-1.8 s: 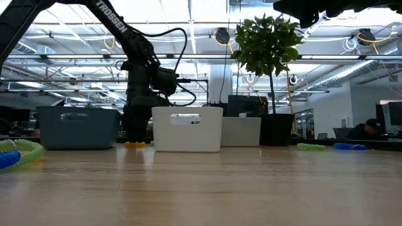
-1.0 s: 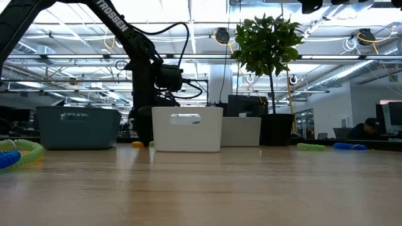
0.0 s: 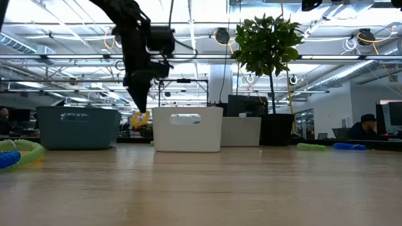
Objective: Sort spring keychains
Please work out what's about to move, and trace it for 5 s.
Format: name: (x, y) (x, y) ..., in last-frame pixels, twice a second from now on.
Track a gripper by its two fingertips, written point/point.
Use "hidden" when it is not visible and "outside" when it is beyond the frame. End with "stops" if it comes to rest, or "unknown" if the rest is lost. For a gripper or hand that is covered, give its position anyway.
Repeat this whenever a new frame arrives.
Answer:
orange spring keychain: (140, 119) (154, 92) (165, 79) (176, 73) (197, 82) (211, 101) hidden hidden hidden hidden hidden
robot's left gripper: (145, 111)/(145, 111) (162, 72)/(162, 72) (163, 74)/(163, 74) (172, 62)/(172, 62) (197, 78)/(197, 78) (213, 95)/(213, 95) (209, 118)/(209, 118) (210, 117)/(211, 118) (210, 114)/(214, 117) (194, 78)/(200, 78) (152, 47)/(153, 35)

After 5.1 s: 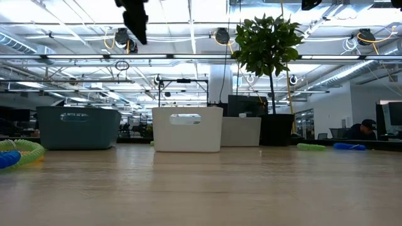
robot's left gripper: (145, 44)/(145, 30) (107, 32)/(93, 9) (60, 6)/outside (32, 29)/outside (12, 90)/outside (11, 113)/outside outside (4, 151)/outside (3, 151)/outside outside outside

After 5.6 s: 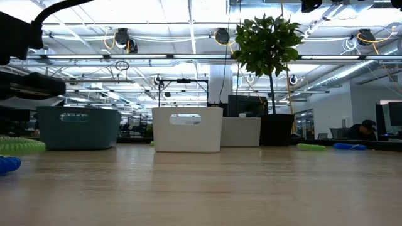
orange spring keychain: hidden hidden hidden (26, 41) (86, 43) (132, 51) (153, 67) (169, 77) (190, 81) (203, 95) hidden
green spring keychain: (18, 146) (20, 150) (21, 154) (23, 158) stops
robot's left gripper: outside outside outside (6, 33)/(6, 33) (83, 30)/(82, 30) (133, 47)/(133, 47) (149, 69)/(149, 69) (174, 72)/(174, 72) (191, 78)/(191, 78) (206, 91)/(206, 91) (216, 107)/(216, 107)

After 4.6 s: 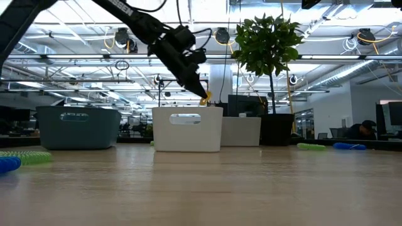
robot's left gripper: (208, 95)/(208, 95) (216, 112)/(216, 112) (213, 114)/(215, 114) (213, 100)/(217, 98) (202, 50)/(200, 38) (157, 16)/outside (113, 15)/outside (108, 17)/outside (108, 17)/outside (105, 13)/outside (105, 13)/outside
robot's right gripper: outside outside outside outside outside outside/(274, 3) outside/(275, 17) (296, 27)/(297, 37) (329, 68)/(334, 68) (331, 90)/(338, 88) (336, 124)/(339, 121)

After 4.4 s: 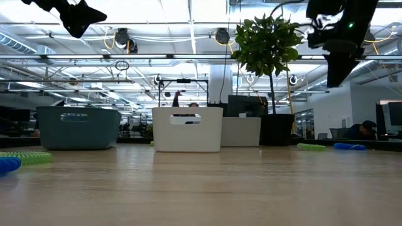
blue spring keychain: (349, 146) (349, 146) (349, 146) (349, 146) (351, 147) (342, 140) (316, 112) (290, 84) (249, 53) (218, 47) (202, 65)
robot's left gripper: (105, 15)/outside (105, 13)/outside (105, 13)/outside (107, 7)/outside (108, 3)/outside (109, 1)/outside stops
robot's right gripper: (330, 85)/(337, 83) (336, 121)/(338, 118) (339, 133)/(343, 130) (348, 146)/(351, 144) (352, 148)/(353, 147) (340, 135)/(340, 135) (336, 113)/(336, 113) (287, 80)/(287, 80) (240, 41)/(241, 41) (207, 39)/(207, 39) (202, 56)/(202, 56)

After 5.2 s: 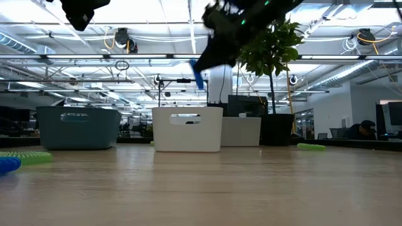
blue spring keychain: (197, 74) (192, 104) hidden hidden hidden hidden hidden hidden hidden hidden hidden
robot's right gripper: (192, 69)/(192, 69) (186, 123)/(186, 123) (185, 122)/(188, 122) (179, 109)/(185, 108) (182, 36)/(187, 45) outside/(247, 2) outside outside outside outside outside

